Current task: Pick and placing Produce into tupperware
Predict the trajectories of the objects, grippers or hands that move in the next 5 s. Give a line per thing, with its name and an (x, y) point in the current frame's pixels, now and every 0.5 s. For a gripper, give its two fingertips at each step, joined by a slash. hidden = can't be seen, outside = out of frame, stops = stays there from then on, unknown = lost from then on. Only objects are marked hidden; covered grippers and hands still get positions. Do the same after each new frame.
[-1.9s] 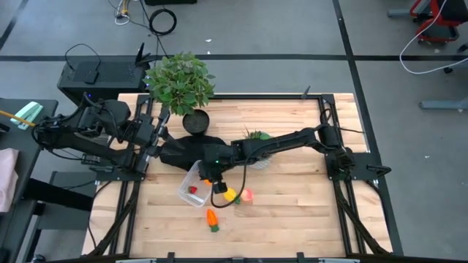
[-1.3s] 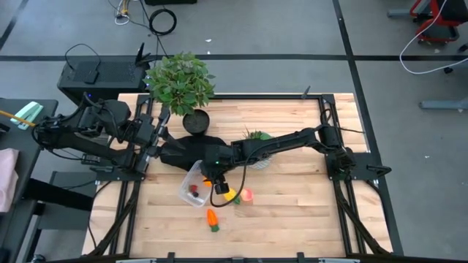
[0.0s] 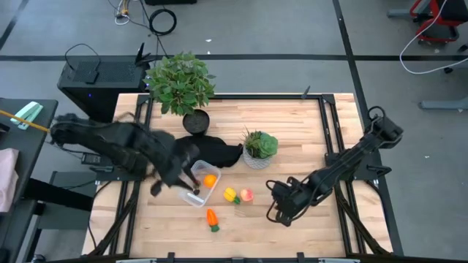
robot's left gripper: (199, 185)/(194, 190) (222, 216)/(215, 223) (222, 218)/(211, 225) (223, 215)/(210, 222) (218, 216)/(205, 222) (224, 218)/(212, 225) (224, 217)/(215, 226) (223, 219)/(216, 226) (227, 218)/(220, 225) (230, 202)/(226, 211) (223, 190)/(224, 199)
robot's right gripper: (275, 208)/(277, 203) (278, 205)/(280, 200) (275, 200)/(277, 195) stops

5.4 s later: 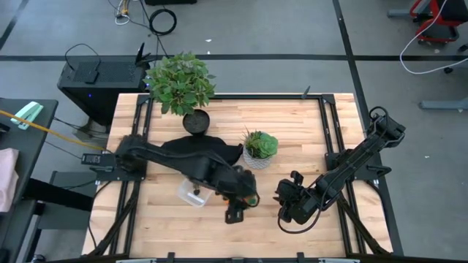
orange toy carrot: (238, 199) (218, 185) (198, 185) hidden hidden hidden hidden hidden (207, 197) stops
robot's left gripper: (248, 196)/(248, 207) (237, 190)/(238, 199) (198, 183)/(202, 190) (197, 180)/(203, 185) (202, 183)/(209, 188) (202, 183)/(209, 189) (207, 184)/(215, 192) (217, 185)/(221, 193) (238, 194)/(235, 206) (237, 188)/(231, 202) (237, 188)/(230, 201)

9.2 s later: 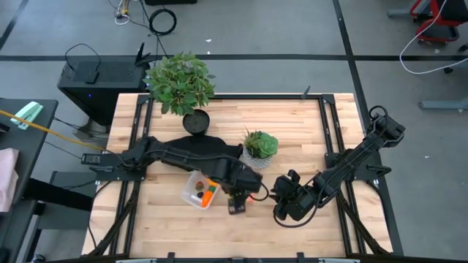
yellow toy bell pepper: hidden hidden (266, 202) (237, 170) (201, 131) (213, 149) (209, 160) (200, 167) (200, 176) stops
robot's left gripper: (237, 188)/(239, 201) (255, 195)/(257, 208) (279, 197)/(274, 216) (240, 183)/(221, 206) (192, 114)/(174, 134) (234, 145)/(224, 159) (201, 155)/(200, 167) (194, 159)/(199, 165) (201, 177)/(209, 182) stops

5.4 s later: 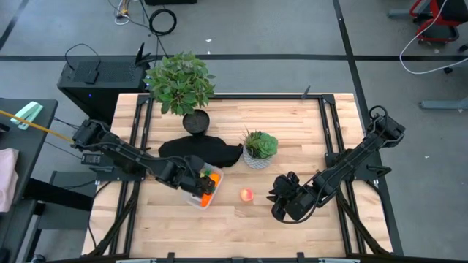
yellow toy bell pepper: (202, 178) hidden hidden hidden (200, 187) stops
pink toy peach: (246, 195) (246, 195) (246, 195) (246, 195) hidden (246, 195) (246, 195) (246, 195) hidden (201, 173) (200, 178)
robot's left gripper: (202, 175)/(211, 180) (205, 174)/(214, 181) (226, 179)/(230, 190) (224, 181)/(228, 191) (220, 191)/(224, 202) (201, 211)/(200, 224) (178, 222)/(173, 236) (173, 227)/(167, 241) stops
robot's right gripper: (267, 197)/(269, 193) (267, 197)/(269, 193) (266, 199)/(269, 195) (249, 201)/(254, 193) (243, 203)/(248, 193) (240, 196)/(248, 184) (241, 196)/(251, 188) (242, 201)/(251, 194) (235, 208)/(243, 201) (197, 185)/(205, 177) (196, 186)/(204, 178)

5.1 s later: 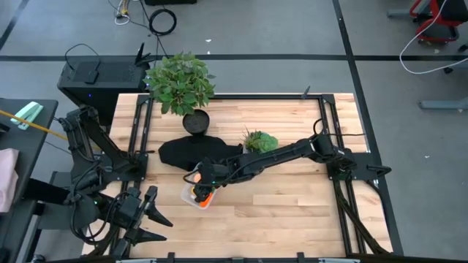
pink toy peach: (200, 179) (199, 185) (198, 192) (198, 195) stops
robot's left gripper: (172, 226)/(166, 239) (172, 226)/(166, 239) (172, 226)/(166, 239) (172, 226)/(166, 239) (172, 226)/(166, 239) (173, 225)/(166, 239) (175, 216)/(170, 230) (192, 175)/(193, 188) (200, 152)/(204, 163) (203, 145)/(207, 156) (204, 147)/(208, 158)
robot's right gripper: (196, 187)/(203, 179) (198, 188)/(206, 181) (199, 189)/(207, 181) (199, 191)/(207, 182) (199, 191)/(207, 182) (214, 182)/(214, 181) (258, 155)/(258, 155) (289, 156)/(289, 156) (294, 157)/(294, 157) (291, 150)/(291, 150) (297, 143)/(297, 143)

